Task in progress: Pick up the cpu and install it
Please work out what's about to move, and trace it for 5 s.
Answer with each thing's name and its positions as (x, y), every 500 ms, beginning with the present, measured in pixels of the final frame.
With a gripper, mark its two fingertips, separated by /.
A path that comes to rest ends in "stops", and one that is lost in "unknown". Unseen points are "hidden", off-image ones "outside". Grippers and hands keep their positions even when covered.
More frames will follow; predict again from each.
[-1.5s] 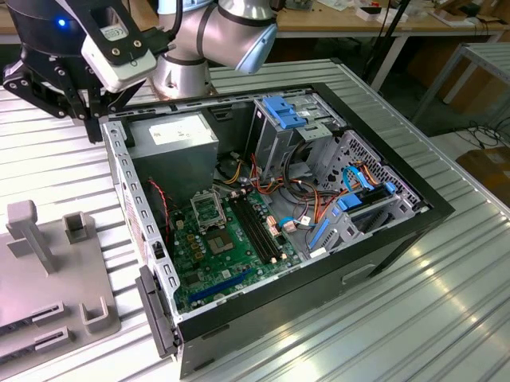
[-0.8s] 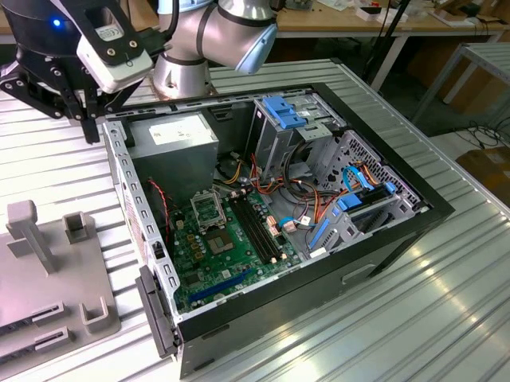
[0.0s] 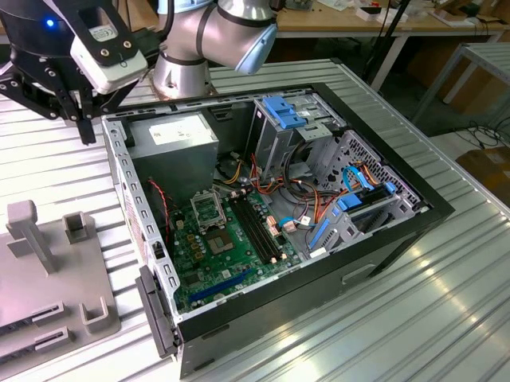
gripper: (89, 138)/(88, 138) (86, 138)/(86, 139) (84, 139)/(83, 139) (80, 140)/(80, 140) (76, 140)/(76, 140) (72, 141)/(71, 141) (67, 142)/(66, 142) (63, 143)/(62, 143) (55, 145)/(55, 145) (52, 145)/(52, 145) (49, 146)/(48, 146)

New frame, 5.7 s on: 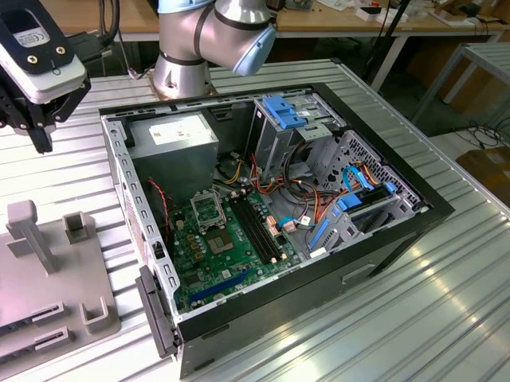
gripper: (45, 146)/(44, 147) (41, 147)/(41, 147) (39, 148)/(38, 148) (29, 150)/(28, 150) (14, 152)/(13, 152) (11, 153)/(10, 153) (8, 153)/(7, 153) (5, 154)/(4, 154) (1, 154)/(1, 155) outside outside

